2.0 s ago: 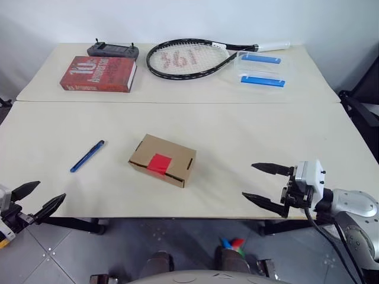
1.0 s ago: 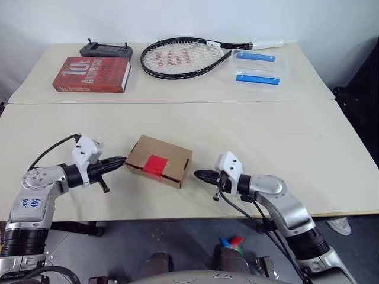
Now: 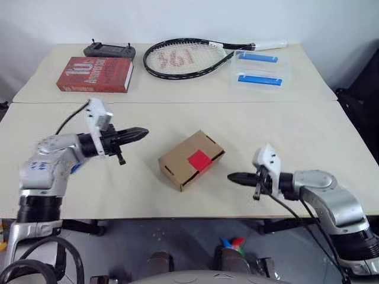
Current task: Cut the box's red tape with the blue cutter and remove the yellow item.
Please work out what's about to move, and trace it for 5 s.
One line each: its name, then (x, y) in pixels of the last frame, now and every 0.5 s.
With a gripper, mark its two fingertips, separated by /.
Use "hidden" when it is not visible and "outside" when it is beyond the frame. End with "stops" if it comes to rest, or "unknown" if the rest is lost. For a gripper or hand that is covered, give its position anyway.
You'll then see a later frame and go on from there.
cardboard box with red tape: (191, 160) (192, 158) (202, 156) (203, 159) stops
blue cutter: (86, 156) (86, 156) (86, 156) (86, 156) (86, 156) (86, 156) (81, 160) (82, 163) (93, 166) (138, 184) (179, 198)
left gripper: (148, 130)/(149, 132) (174, 165)/(174, 167) (197, 176)/(197, 177) (184, 174)/(184, 176) (34, 164)/(52, 174) (7, 172)/(28, 182) (52, 163)/(70, 175) (73, 169)/(78, 173) (86, 172)/(88, 175) (129, 181)/(129, 188) (172, 193)/(172, 199)
right gripper: (227, 176)/(227, 177) (217, 162)/(217, 165) (223, 147)/(223, 150) (227, 146)/(227, 148) (256, 135)/(246, 166) (245, 141)/(239, 177) (240, 145)/(235, 184) (241, 146)/(232, 183) (238, 146)/(231, 184) (229, 165)/(226, 204) (218, 198)/(216, 227)

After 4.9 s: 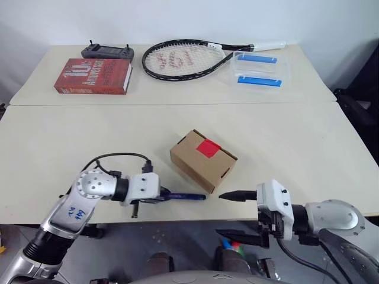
blue cutter: (177, 196) (189, 205) (191, 206) (192, 205) (192, 201) (193, 189) (196, 180) (196, 176) (196, 174) (199, 178) (263, 169)
left gripper: (169, 191)/(169, 198) (180, 201)/(180, 207) (183, 203)/(183, 208) (183, 202)/(183, 208) (183, 197)/(183, 203) (186, 183)/(185, 189) (189, 174)/(188, 180) (189, 170)/(188, 176) (189, 167)/(188, 173) (180, 170)/(183, 191) (146, 172)/(149, 184)
right gripper: (219, 196)/(215, 231) (218, 203)/(218, 211) (208, 205)/(209, 208) (197, 207)/(196, 210) (197, 202)/(196, 207) (214, 188)/(207, 196) (214, 179)/(202, 185) (209, 176)/(200, 181) (209, 175)/(201, 180) (212, 178)/(204, 184) (281, 170)/(271, 176)

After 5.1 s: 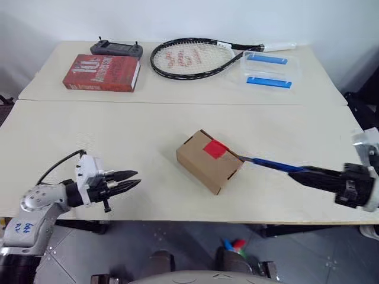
blue cutter: (278, 166) (282, 130) (241, 121) (235, 120) (236, 120) (233, 124) (232, 128) (232, 126) (235, 130) (240, 132) (235, 124)
left gripper: (138, 172)/(141, 180) (181, 146)/(181, 148) (197, 152)/(197, 154) (198, 152)/(198, 155) (199, 153)/(199, 156) (199, 154)/(199, 157) (199, 155)/(199, 158) stops
right gripper: (298, 167)/(288, 174) (300, 126)/(290, 136) (256, 114)/(247, 124) (249, 113)/(239, 123) (249, 113)/(240, 123) (246, 118)/(237, 127) (245, 122)/(236, 131) (246, 120)/(236, 129) (249, 124)/(239, 134) (255, 127)/(245, 137) (249, 118)/(239, 128)

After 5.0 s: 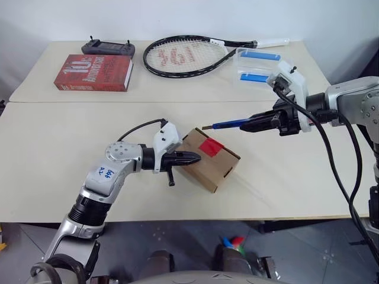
blue cutter: (235, 124) (233, 127) (233, 130) (233, 134) (237, 135) (240, 138) (246, 141) (265, 133) (304, 127) (298, 146) (296, 150)
left gripper: (201, 157)/(201, 159) (201, 157)/(201, 159) (201, 157)/(201, 159) (201, 157)/(201, 159) (203, 157)/(203, 159) (204, 156)/(204, 159) (204, 156)/(204, 159) (203, 156)/(203, 159) (177, 144)/(177, 146) (149, 171)/(149, 173) (163, 176)/(163, 178)
right gripper: (249, 118)/(239, 128) (248, 121)/(238, 131) (247, 125)/(238, 134) (247, 129)/(237, 138) (251, 130)/(242, 140) (254, 133)/(245, 143) (260, 135)/(251, 144) (284, 127)/(273, 138) (317, 129)/(307, 134) (305, 144)/(296, 151) (268, 146)/(262, 154)

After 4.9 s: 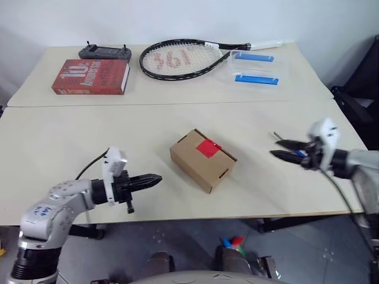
cardboard box with red tape: (204, 161) (196, 165) (190, 169) (187, 172) (189, 172) (191, 172) (193, 173) (195, 173) stops
left gripper: (162, 177)/(162, 179) (168, 172)/(168, 175) (170, 173)/(170, 175) (169, 178)/(169, 180) (184, 169)/(184, 171) stops
right gripper: (276, 142)/(269, 151) (236, 160)/(234, 166) (211, 172)/(211, 175) (210, 172)/(208, 177) (219, 158)/(208, 170) (218, 163)/(204, 174) (226, 169)/(213, 177) (226, 156)/(210, 170) (231, 159)/(216, 171) (236, 160)/(223, 168) (213, 177)/(210, 180)

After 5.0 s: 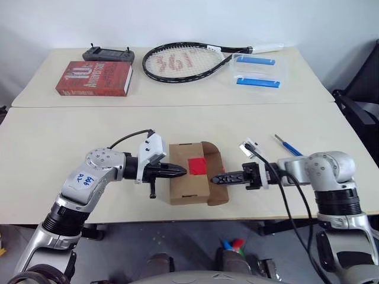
cardboard box with red tape: (197, 173) (194, 173) (194, 173) (197, 173) (229, 163) (241, 155) (246, 152) (249, 156) (241, 157) stops
blue cutter: (296, 150) (296, 150) (296, 150) (296, 150) (302, 155) (303, 156) (303, 156) (303, 156) (299, 154) stops
left gripper: (187, 170)/(187, 173) (186, 172)/(186, 174) (188, 172)/(188, 174) (193, 172)/(193, 174) (214, 163)/(214, 166) (221, 159)/(221, 162) (222, 162)/(222, 164) (218, 166)/(218, 169) (211, 169)/(211, 172) (210, 152)/(210, 155) (226, 151)/(226, 153)
right gripper: (213, 177)/(210, 180) (210, 175)/(207, 177) (210, 174)/(207, 177) (210, 174)/(207, 177) (243, 162)/(240, 165) (255, 150)/(253, 153) (259, 144)/(257, 146) (260, 145)/(258, 148) (246, 148)/(244, 151) (241, 149)/(238, 152) (247, 147)/(244, 150)

